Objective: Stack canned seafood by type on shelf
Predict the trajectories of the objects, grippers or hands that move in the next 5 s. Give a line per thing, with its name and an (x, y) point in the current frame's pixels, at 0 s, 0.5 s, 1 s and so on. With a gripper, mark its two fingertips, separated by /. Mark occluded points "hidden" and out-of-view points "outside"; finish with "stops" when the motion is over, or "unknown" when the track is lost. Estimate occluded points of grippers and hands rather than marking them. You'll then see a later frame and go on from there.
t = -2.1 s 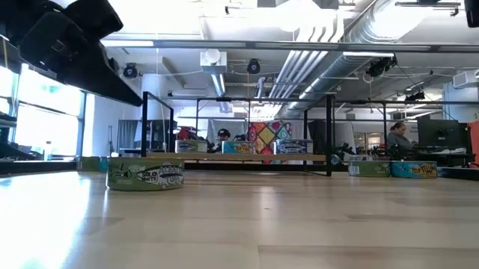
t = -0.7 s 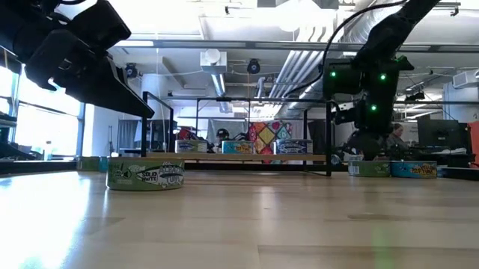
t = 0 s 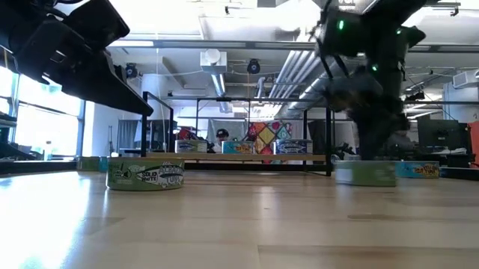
green tuna can: (145, 174) (145, 174) (145, 174) (145, 174) (145, 174) (145, 174) (145, 174) (145, 174) (145, 174) (126, 174) (114, 173)
green tuna can: (365, 173) (313, 176) (311, 176) (302, 175) (286, 175) (264, 174) (260, 174) (260, 174) (244, 173) (210, 161) (188, 152)
robot's left gripper: (152, 112)/(149, 111) (155, 103)/(151, 100) (236, 107)/(235, 107) (235, 153)/(235, 153) (247, 147)/(247, 147) (219, 147)/(219, 147) (239, 110)/(239, 110) (255, 160)/(251, 167) (232, 168)/(232, 168) (196, 129)/(196, 129) (184, 123)/(184, 123)
robot's right gripper: (364, 165)/(364, 165) (259, 108)/(259, 108) (365, 153)/(365, 153) (280, 160)/(280, 160) (336, 146)/(336, 146) (299, 160)/(299, 160) (335, 147)/(335, 147) (321, 143)/(321, 143) (286, 129)/(290, 129) (249, 158)/(246, 132) (201, 167)/(202, 138)

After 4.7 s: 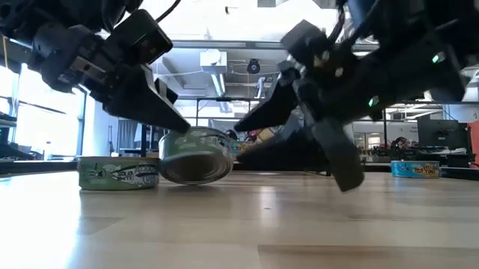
green tuna can: (118, 173) (111, 173) (104, 173) (99, 173) (99, 173) (98, 173) (92, 173) (88, 173) stops
green tuna can: (196, 155) (182, 150) (173, 141) (169, 134) (169, 134) (169, 134) (166, 139) (178, 81) (196, 0) hidden hidden
robot's left gripper: (188, 127)/(188, 127) (177, 112)/(177, 112) (162, 76)/(154, 77) (177, 105)/(167, 111) (178, 105)/(171, 110) (187, 109)/(175, 111) (181, 119)/(175, 121) (192, 74)/(186, 72) outside stops
robot's right gripper: (237, 162)/(234, 133) (199, 167)/(200, 150) (186, 142)/(191, 137) (177, 139)/(183, 136) (188, 149)/(194, 145) (182, 145)/(188, 143) (174, 140)/(182, 135) (206, 177)/(219, 169) outside (195, 2)/(218, 4) outside

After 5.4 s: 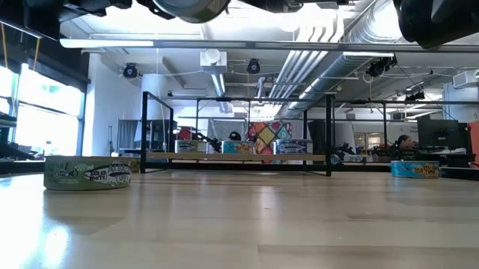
green tuna can: (192, 0) (187, 32) (180, 84) (182, 97) (183, 112) (184, 126) (182, 137) (180, 143) stops
robot's left gripper: outside (200, 13)/(183, 1) (204, 62)/(188, 67) (194, 78)/(184, 80) (189, 78)/(187, 86) (191, 112)/(190, 119) (188, 131)/(185, 142) (192, 125)/(186, 142) (196, 118)/(192, 129) (192, 109)/(188, 112) (188, 108)/(184, 110)
robot's right gripper: outside (185, 32)/(197, 33) (178, 89)/(189, 90) (178, 97)/(188, 97) (226, 128)/(241, 123) (232, 135)/(247, 129) (232, 135)/(247, 129) (231, 135)/(247, 129) (223, 135)/(239, 131) (251, 119)/(263, 124) (404, 127)/(413, 120)

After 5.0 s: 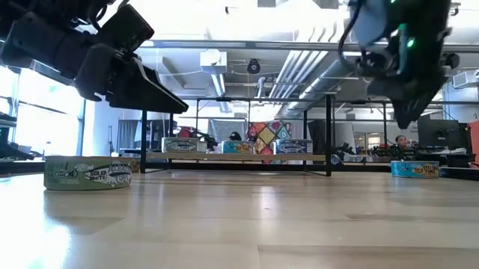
teal yellowfin tuna can: (415, 170) (415, 170) (386, 171) (357, 173) (314, 173) (270, 173) (229, 173) (220, 166) (229, 150) (232, 143) (233, 121)
robot's left gripper: (188, 108)/(184, 110) (188, 108)/(182, 110) (188, 108)/(182, 109) (187, 79)/(174, 73) (179, 85)/(147, 77) (210, 144)/(181, 154) (213, 172)/(211, 173) (211, 141)/(210, 141) (223, 113)/(223, 113) (225, 107)/(225, 107) (177, 126)/(177, 126)
robot's right gripper: (404, 127)/(413, 120) (426, 154)/(426, 154) (416, 166)/(416, 166) (357, 165)/(357, 165) (227, 101)/(227, 101) (235, 79)/(235, 79) (262, 59)/(262, 59) (263, 70)/(261, 74) (263, 121)/(252, 101) (236, 148)/(234, 123) (238, 124)/(239, 113)

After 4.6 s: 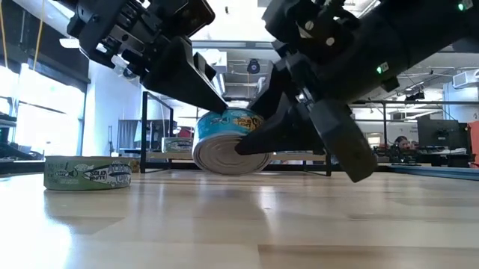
teal yellowfin tuna can: (233, 142) (233, 117) (234, 124) (238, 141) (239, 145) stops
robot's left gripper: (224, 108)/(224, 108) (167, 120)/(167, 120) (104, 97)/(104, 97) (97, 97)/(97, 97) (97, 96)/(97, 96) (102, 92)/(102, 92) (107, 86)/(107, 86) (115, 88)/(115, 88) (139, 70)/(139, 70) (148, 68)/(148, 68) (155, 62)/(155, 62)
robot's right gripper: (238, 148)/(236, 128) (236, 115)/(238, 104) (232, 129)/(233, 121) (233, 144)/(237, 133) (230, 131)/(233, 123) (246, 146)/(246, 146) (231, 135)/(231, 135) (224, 128)/(224, 128) (248, 94)/(248, 94) (300, 116)/(300, 116) outside

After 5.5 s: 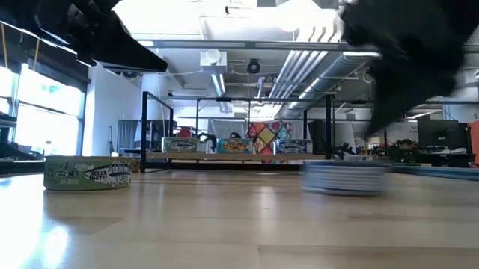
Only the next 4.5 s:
dark blue albacore tuna can: (345, 178) (239, 172) (238, 171) (247, 172) (252, 172) (253, 172) (254, 173) (256, 173) (258, 173) (263, 175)
robot's left gripper: (167, 67)/(167, 67) (200, 122)/(200, 122) (205, 167)/(205, 167) (203, 134)/(203, 134) (224, 160)/(224, 160) (218, 119)/(218, 119) (223, 152)/(223, 152) (231, 136)/(231, 136) (237, 125)/(229, 135) (240, 159)/(224, 175)
robot's right gripper: (368, 139)/(368, 139) (287, 132)/(287, 132) (273, 175)/(273, 175) (318, 168)/(318, 168) (281, 183)/(281, 183) (303, 168)/(303, 168) (259, 148)/(260, 140) (255, 164)/(255, 163) (253, 161)/(253, 161) (248, 144)/(248, 144)

